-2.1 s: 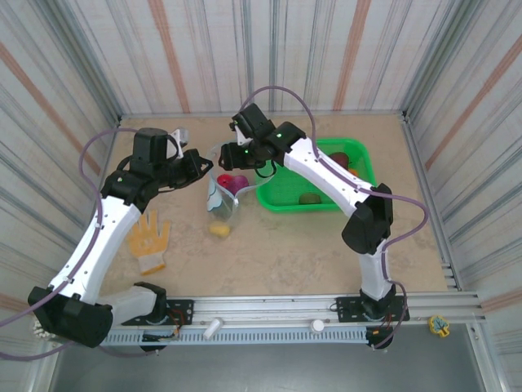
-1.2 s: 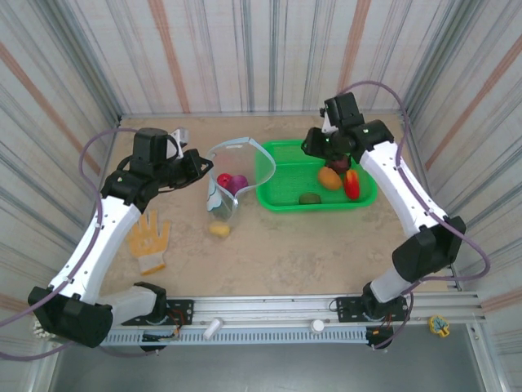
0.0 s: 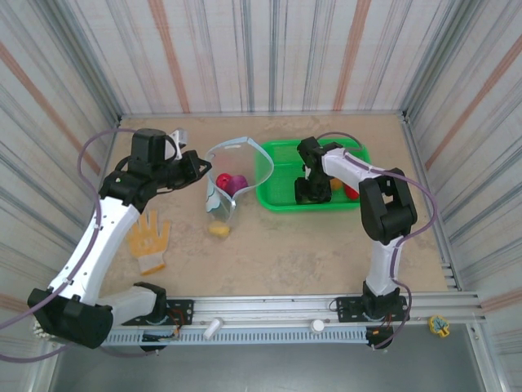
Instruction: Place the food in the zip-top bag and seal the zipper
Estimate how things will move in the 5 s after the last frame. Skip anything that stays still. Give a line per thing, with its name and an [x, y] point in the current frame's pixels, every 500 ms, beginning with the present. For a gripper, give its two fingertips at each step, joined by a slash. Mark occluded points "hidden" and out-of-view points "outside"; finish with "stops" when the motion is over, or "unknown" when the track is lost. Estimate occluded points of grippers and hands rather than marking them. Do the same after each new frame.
dark green avocado: [310, 199] [308, 183] [266, 159] [227, 176] [221, 204] [219, 215] [219, 217] stops
round orange fruit: [331, 179] [330, 178] [330, 178] hidden hidden [329, 178] [329, 178] [328, 175] [325, 170] [323, 166] [274, 134]
robot's right gripper: [298, 202]/[316, 203] [298, 184]/[316, 185] [265, 152]/[282, 151] [219, 179]/[235, 176] [216, 189]/[239, 185] [233, 163]/[251, 162] [309, 155]/[332, 159] [312, 176]/[339, 180] [313, 179]/[332, 181] [306, 160]/[326, 163] [261, 141]/[280, 141]

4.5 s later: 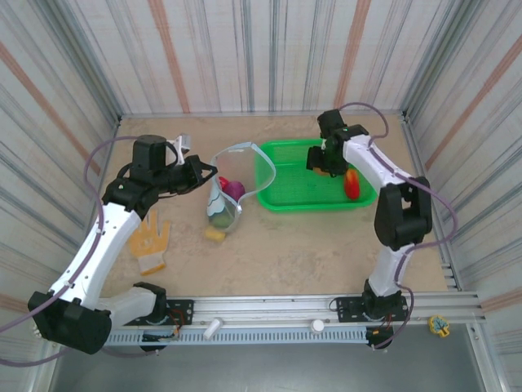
round orange fruit: [323, 166] [274, 134] [240, 156] [228, 171] [226, 175] [232, 182] [227, 199] stops
robot's right gripper: [309, 167]/[328, 170] [268, 139]/[288, 140] [233, 162]/[249, 161] [223, 179]/[241, 176] [218, 180]/[237, 174] [218, 180]/[243, 172] [219, 174]/[241, 167] [260, 146]/[275, 144] [327, 157]/[349, 162] [333, 171]/[355, 175] [337, 183]/[356, 187]

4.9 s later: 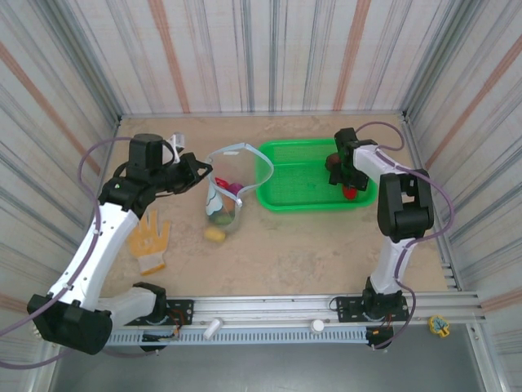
red-orange mango: [350, 185] [345, 178] [337, 173] [285, 170] [241, 168] [232, 164] [232, 210] [239, 212] stops
dark maroon fruit: [336, 163] [331, 163] [327, 163] hidden hidden [327, 163] stops
robot's right gripper: [337, 183]/[357, 187] [336, 183]/[346, 185] [338, 166]/[348, 169] [286, 161]/[295, 160] [235, 177]/[242, 173] [222, 172]/[231, 168] [220, 179]/[236, 172] [252, 147]/[265, 145] [317, 156]/[343, 162] [322, 162]/[346, 170] [313, 158]/[333, 168]

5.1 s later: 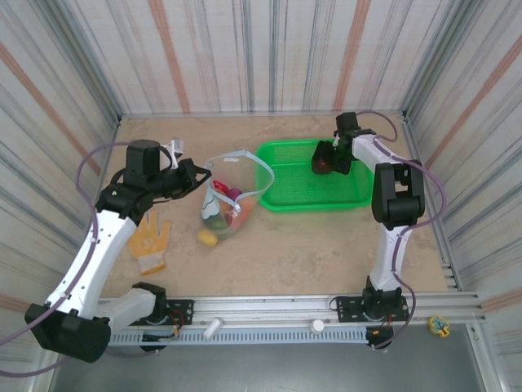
dark maroon fruit: [322, 163] [317, 153] [267, 162] [238, 183] [234, 187] [235, 188] [235, 190] [235, 194] [236, 194] [237, 193] [238, 189]
robot's left gripper: [209, 174]/[210, 174] [210, 174]/[210, 174] [210, 174]/[210, 174] [210, 174]/[210, 174] [210, 174]/[210, 174] [208, 173]/[208, 173] [204, 175]/[204, 174] [204, 178]/[205, 177] [208, 176]/[208, 176] [211, 172]/[211, 172] [214, 161]/[221, 157]
robot's right gripper: [313, 158]/[333, 168] [314, 154]/[331, 163] [264, 152]/[282, 153] [232, 184]/[251, 178] [221, 182]/[241, 177] [216, 182]/[240, 177] [238, 155]/[257, 153] [249, 185]/[265, 173] [247, 200]/[252, 183] [241, 201]/[241, 201] [233, 203]/[233, 203]

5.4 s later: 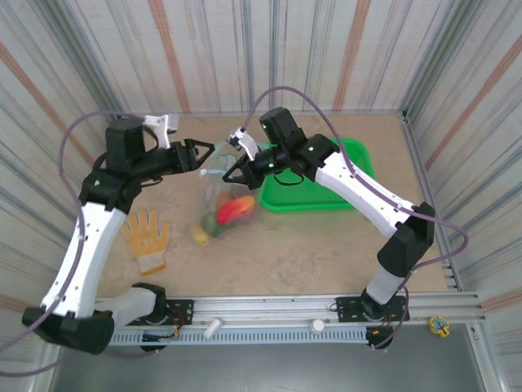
clear zip-top bag: [231, 193] [229, 190] [232, 192] [231, 191] [231, 191] [236, 197] [241, 201] [240, 203] [240, 203] [240, 203] [235, 204]
dark green avocado: [211, 224] [204, 219] [213, 225] [211, 223] [210, 222] [217, 229] [222, 234] [222, 234] [222, 236] [222, 235] [216, 234]
round orange fruit: [224, 202] [219, 200] [222, 203] [221, 202] [220, 201] [223, 206] [224, 210] stops
red-orange mango: [236, 210] [229, 214] [237, 212] [236, 212] [235, 212] [242, 217] [247, 222] [247, 222] [248, 223] [248, 223] [243, 221]
dark maroon fruit: [243, 193] [241, 196] [243, 195] [243, 194] [242, 194] [245, 198] [247, 200] stops
purple onion: [245, 213] [239, 218] [244, 216] [243, 216] [242, 216] hidden hidden hidden hidden hidden [242, 225]
yellow potato: [200, 235] [193, 225] [201, 235] [199, 232] [198, 230] [205, 238] [210, 244] [210, 245] [211, 246] [211, 245] [205, 242]
robot's left gripper: [198, 152]/[213, 148] [199, 171]/[210, 176] [208, 179]/[213, 184] [205, 177]/[209, 180] [208, 179]/[208, 179] [215, 186]/[215, 186] [219, 201]/[219, 201] [219, 202]/[219, 202] [220, 203]/[220, 204] [218, 202]/[218, 202] [210, 199]/[210, 199]
robot's right gripper: [225, 180]/[225, 180] [223, 183]/[223, 183] [226, 180]/[226, 180] [226, 181]/[227, 181] [227, 183]/[227, 183] [230, 179]/[233, 171] [228, 192]/[224, 177] [224, 204]/[220, 194] [222, 204]/[219, 195] [221, 201]/[220, 198] [220, 197]/[220, 194]

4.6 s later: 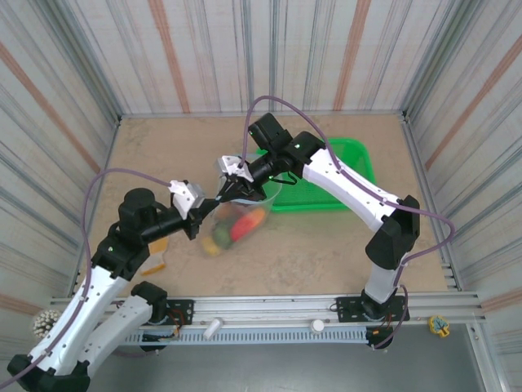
clear zip-top bag: [240, 203] [234, 205] [231, 206] [228, 207] [223, 206] [221, 205] [220, 199] [206, 181] [212, 182] stops
dark green avocado: [222, 235] [215, 233] [207, 229] [196, 224] [195, 225] [192, 224] [188, 218] [183, 201] [189, 181] [193, 174] [193, 174]
round orange fruit: [225, 212] [222, 210] [221, 210] [219, 209] [217, 208] [214, 208] [209, 204] [202, 192] [204, 189] stops
red-orange mango: [248, 223] [241, 220] [232, 220] [221, 220] [219, 220] [216, 219] [209, 213] [198, 186] [202, 175] [207, 170] [207, 170]
dark maroon fruit: [247, 203] [245, 203] [244, 205] [244, 209] [242, 207] [239, 206] [235, 201] [223, 178] [227, 174] stops
purple onion: hidden [242, 225] [239, 227] [234, 230] [232, 229] [230, 228] [222, 223] [214, 191] [220, 184] stops
round red fruit: hidden hidden hidden hidden hidden hidden [231, 224] [227, 202] [231, 202] stops
yellow potato: [210, 245] [204, 241] [195, 234] [184, 225] [183, 226] [181, 226] [178, 221] [177, 216] [181, 203] [181, 198] [181, 198]
green pepper: hidden hidden hidden [213, 229] [212, 229] [209, 229] [205, 224] [201, 209] [206, 205] stops
robot's left gripper: [218, 202]/[218, 202] [210, 199]/[210, 199] [192, 187]/[192, 188] [179, 182]/[179, 182] [173, 181]/[173, 182] [170, 181]/[170, 181] [175, 166]/[175, 166] [162, 144]/[162, 144] [175, 162]/[176, 161] [167, 156]/[184, 151] [159, 167]/[187, 160]
robot's right gripper: [221, 201]/[220, 198] [221, 196]/[220, 194] [223, 186]/[223, 183] [239, 188]/[239, 186] [262, 190]/[263, 188] [277, 190]/[278, 188] [272, 185]/[280, 174] [273, 172]/[282, 162] [283, 161]/[295, 156] [307, 174]/[321, 172] [333, 223]/[335, 223]

